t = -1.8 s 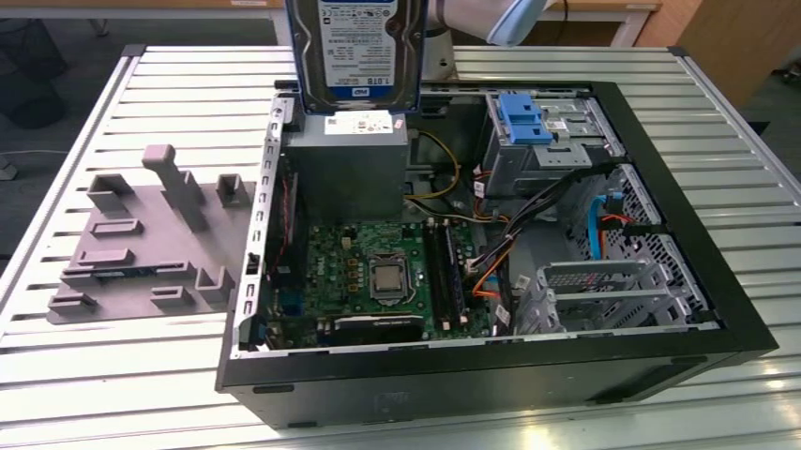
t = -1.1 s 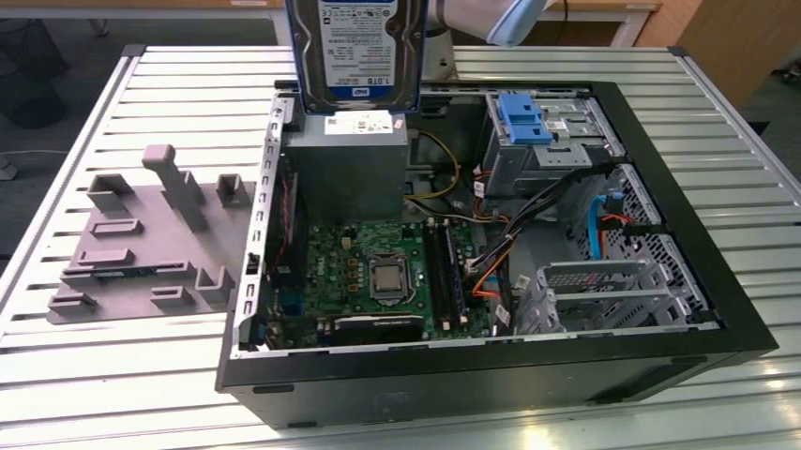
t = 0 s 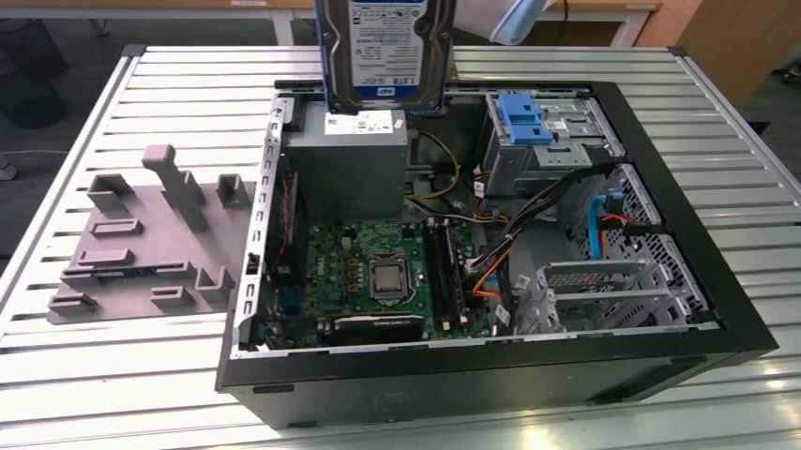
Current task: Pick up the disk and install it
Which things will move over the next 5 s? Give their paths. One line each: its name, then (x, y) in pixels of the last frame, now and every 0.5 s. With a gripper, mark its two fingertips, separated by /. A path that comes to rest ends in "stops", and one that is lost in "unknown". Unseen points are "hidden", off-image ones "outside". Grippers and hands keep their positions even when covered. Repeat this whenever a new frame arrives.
hard disk in blue caddy: (386, 22) (402, 22) (411, 22) (413, 22) (414, 27) (416, 31) (418, 39) (421, 51) (423, 65) (425, 77) (427, 87)
black two-finger gripper: outside outside outside outside outside outside (374, 10)/(374, 2) (378, 22)/(378, 9) (379, 37)/(379, 22) (380, 50)/(380, 34) (381, 61)/(381, 45)

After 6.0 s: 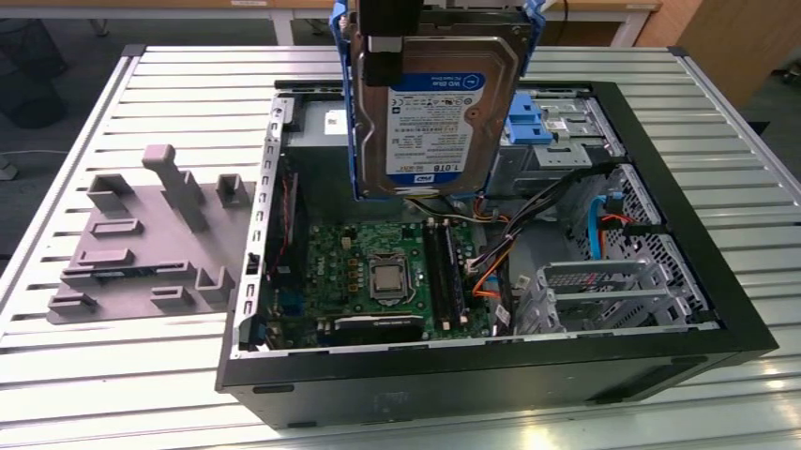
hard disk in blue caddy: (431, 108) (432, 108) (437, 108) (459, 108) (475, 108) (477, 108) (479, 112) (485, 127) (495, 135) (508, 140) (522, 145)
black two-finger gripper: (383, 85)/(383, 67) (385, 85)/(385, 67) (390, 85)/(389, 67) (417, 85)/(415, 67) (435, 85)/(432, 67) (437, 86)/(435, 68) (439, 89)/(436, 72) (443, 105)/(440, 87) (453, 115)/(450, 96) (468, 120)/(464, 102) (482, 126)/(478, 107)

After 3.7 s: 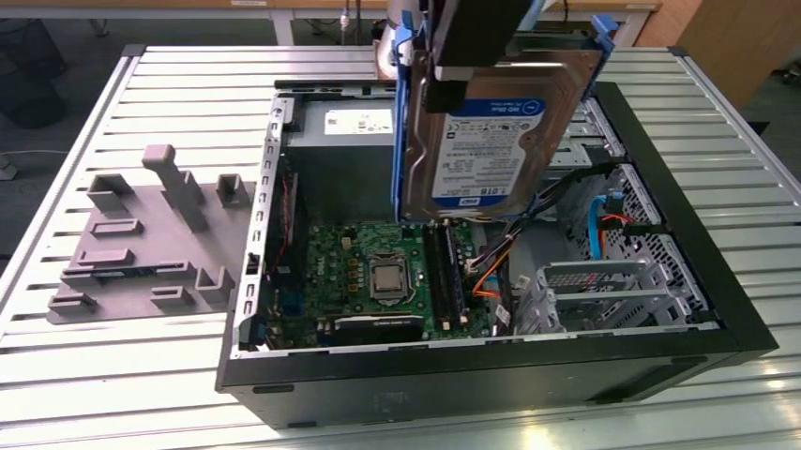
hard disk in blue caddy: (487, 132) (500, 137) (514, 142) (527, 147) (540, 152) (552, 157) (563, 162) (573, 167) (580, 171) (582, 175) (584, 179)
black two-finger gripper: (444, 111)/(442, 93) (459, 117)/(456, 98) (473, 123)/(470, 104) (488, 128)/(484, 110) (502, 134)/(498, 115) (516, 141)/(511, 122) (530, 148)/(524, 129) (544, 156)/(537, 136) (553, 162)/(545, 142) (554, 167)/(547, 146) (556, 171)/(548, 150)

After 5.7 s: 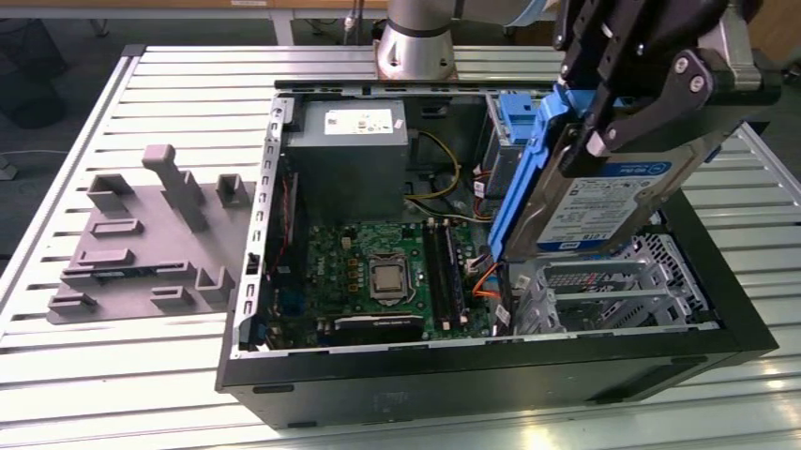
hard disk in blue caddy: (605, 181) (612, 182) (622, 183) (636, 184) (647, 187) (649, 188) (649, 188) (650, 190) (652, 193) (654, 198) (656, 204)
black two-finger gripper: (578, 175)/(571, 154) (587, 176)/(579, 155) (599, 177)/(590, 156) (616, 179)/(607, 158) (629, 182)/(619, 161) (633, 184)/(623, 164) (633, 186)/(623, 165) (635, 188)/(625, 167) (637, 191)/(627, 170) (640, 197)/(630, 176) (643, 204)/(633, 183)

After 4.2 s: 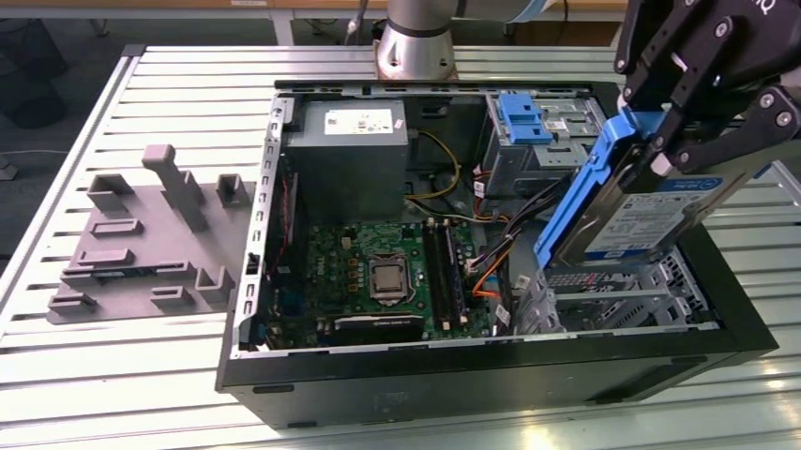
hard disk in blue caddy: (653, 194) (655, 200) (657, 207) (658, 214) (658, 214) (657, 215) (655, 217) (652, 220) (650, 222) stops
black two-finger gripper: (638, 193)/(628, 171) (641, 200)/(631, 178) (644, 207)/(634, 185) (647, 214)/(637, 193) (647, 214)/(637, 193) (646, 215)/(636, 194) (645, 217)/(635, 196) (642, 220)/(632, 199) (640, 222)/(630, 201) stops

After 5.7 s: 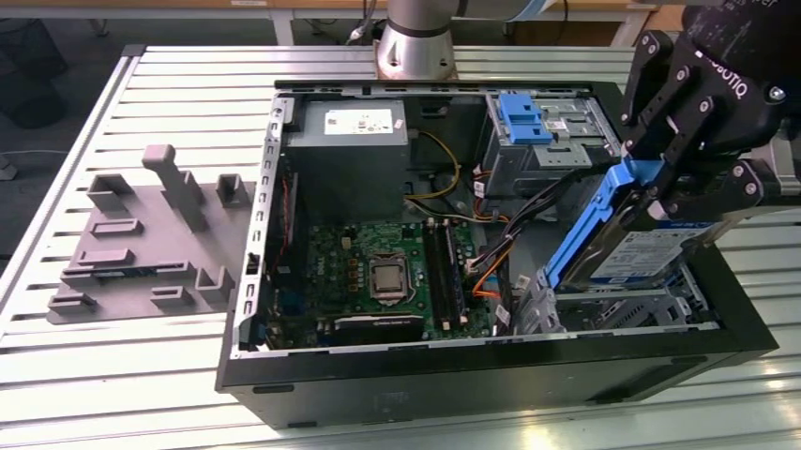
hard disk in blue caddy: (647, 228) (647, 228) (625, 253) (588, 296) stops
black two-finger gripper: (636, 229)/(627, 207) (636, 229)/(627, 207) (635, 231)/(622, 201) (635, 234)/(615, 190) (625, 236)/(611, 203) (617, 238)/(608, 216) (610, 241)/(604, 226) (603, 244)/(599, 236) (600, 248)/(596, 240) (598, 250)/(594, 243) (595, 254)/(591, 247)

